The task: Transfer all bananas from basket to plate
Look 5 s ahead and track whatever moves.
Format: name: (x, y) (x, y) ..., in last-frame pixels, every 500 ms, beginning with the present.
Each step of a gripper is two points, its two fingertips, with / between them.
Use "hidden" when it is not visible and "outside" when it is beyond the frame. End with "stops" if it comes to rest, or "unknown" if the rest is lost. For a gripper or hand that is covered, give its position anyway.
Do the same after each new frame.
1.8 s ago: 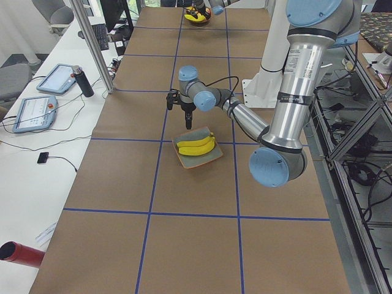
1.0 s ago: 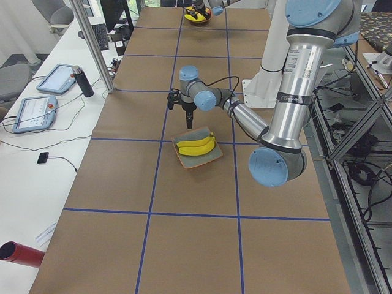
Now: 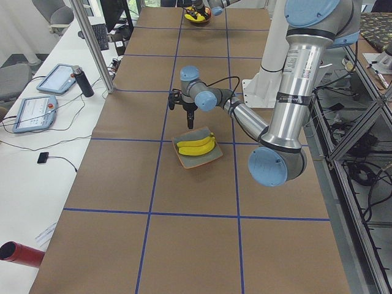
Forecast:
yellow banana: (194, 18) (194, 18) (193, 18) (189, 14) (180, 7) (177, 13) (177, 30) (177, 48) (185, 56) (194, 64) (195, 63)
robot's left gripper: (191, 128)/(191, 116) (191, 129)/(192, 116) (192, 129)/(192, 116) (192, 130)/(192, 117) (190, 132)/(191, 120) (187, 127)/(188, 115) (184, 115)/(185, 102) (182, 98)/(181, 83) (182, 86)/(182, 70) (185, 72)/(184, 56) (185, 70)/(184, 54)
robot's right gripper: (209, 21)/(204, 18) (208, 21)/(204, 17) (206, 20)/(203, 18) (203, 17)/(201, 15) (196, 10)/(193, 7) (178, 13)/(175, 10) (177, 34)/(175, 31) (187, 52)/(185, 49) (196, 63)/(194, 61) (204, 67)/(201, 66) (208, 66)/(205, 66)

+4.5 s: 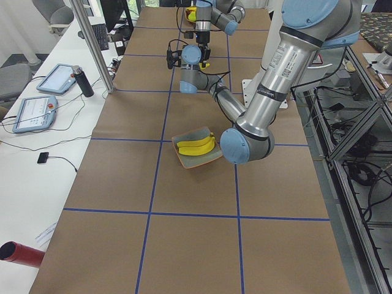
yellow banana: (194, 64) (195, 63) (196, 63) (197, 62) (197, 62) (197, 63) (197, 65) (194, 74) (189, 89) (190, 107) (194, 124)
robot's left gripper: (185, 73)/(184, 56) (185, 70)/(184, 54) (189, 71)/(188, 54) (193, 71)/(192, 55) (196, 71)/(195, 57) (198, 70)/(198, 63) (199, 71)/(198, 64) (196, 75)/(195, 68) (190, 87)/(189, 80) (190, 110)/(188, 103) (198, 130)/(195, 123)
robot's right gripper: (204, 67)/(201, 66) (208, 66)/(205, 66) (208, 65)/(205, 65) (209, 65)/(206, 64) (209, 65)/(206, 64) (209, 65)/(206, 65) (210, 64)/(206, 64) (212, 56)/(206, 56) (199, 42)/(195, 42) (191, 39)/(190, 39) (190, 42)/(188, 41)

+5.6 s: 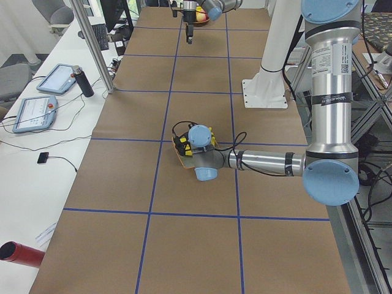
yellow banana: (194, 136) (193, 141) (192, 145) (191, 150) (188, 152) (186, 154) (183, 156) stops
robot's left gripper: (198, 144)/(194, 137) (195, 151)/(191, 143) (196, 151)/(193, 143) (197, 153)/(194, 146) (199, 154)/(196, 147) (201, 156)/(194, 142) (200, 156)/(193, 139) (201, 149)/(195, 132) (190, 133)/(183, 116) (177, 118)/(171, 100) (172, 111)/(167, 94)
robot's right gripper: (191, 45)/(189, 44) (191, 47)/(190, 45) (192, 47)/(190, 46) (192, 48)/(191, 46) (192, 49)/(191, 47) (193, 49)/(191, 47) (192, 49)/(191, 47) (190, 47)/(189, 45) (181, 39)/(180, 36) (178, 23)/(175, 19) (182, 7)/(179, 2)

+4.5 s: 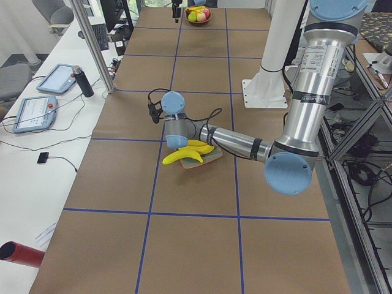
robot's left gripper: (177, 118)/(171, 101) (172, 111)/(167, 94) (172, 109)/(167, 92) (172, 109)/(167, 93) (173, 110)/(168, 93) (174, 109)/(169, 93) (175, 109)/(170, 93) stops
robot's right gripper: (178, 24)/(175, 20) (182, 7)/(178, 2) (186, 4)/outside (188, 11)/(185, 4) (189, 15)/(186, 8) (190, 14)/(187, 6) (191, 13)/(188, 5) (189, 13)/(187, 5) (189, 14)/(187, 6) (191, 14)/(189, 7) (191, 13)/(190, 8)

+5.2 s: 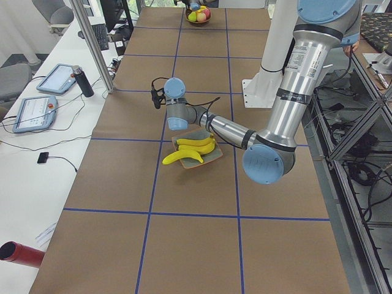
yellow banana: (196, 9) (196, 8) (196, 7) (195, 7) hidden hidden hidden hidden (173, 13) (180, 10) (185, 7)
robot's left gripper: (177, 108)/(173, 92) (177, 108)/(173, 92) (177, 108)/(173, 92) (178, 110)/(173, 94) (178, 111)/(173, 95) (178, 111)/(173, 95) (177, 110)/(173, 94) (177, 107)/(173, 91) (177, 88)/(173, 72) (189, 64)/(187, 47) (203, 50)/(201, 33)
robot's right gripper: (191, 13)/(191, 9) (190, 12)/(190, 9) (188, 11)/(187, 7) (186, 6)/(186, 3) outside outside outside (161, 6)/(162, 6) (165, 7)/(165, 8) (170, 5)/(171, 8) (174, 3)/(174, 7)

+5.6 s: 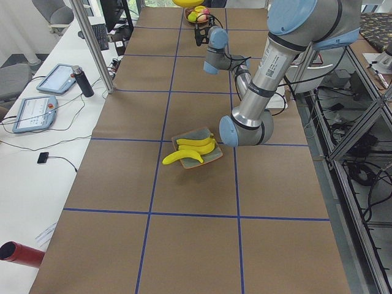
yellow banana: (187, 1) (187, 2) (186, 2) (186, 2) (186, 1) (185, 1) (185, 2) (184, 5) (182, 15) (180, 25) (179, 34)
robot's left gripper: (212, 35)/(211, 18) (210, 20)/(208, 3) (200, 11)/outside (193, 12)/outside (192, 11)/outside (192, 10)/outside (191, 8)/outside (189, 5)/outside (189, 5)/outside (183, 15)/(181, 7) (179, 42)/(179, 35)
robot's right gripper: outside/(177, 1) outside/(177, 2) outside/(177, 3) outside/(177, 3) outside/(177, 2) outside/(178, 3) outside/(178, 3) outside/(177, 3) outside/(178, 6) outside/(173, 4) outside/(163, 1)

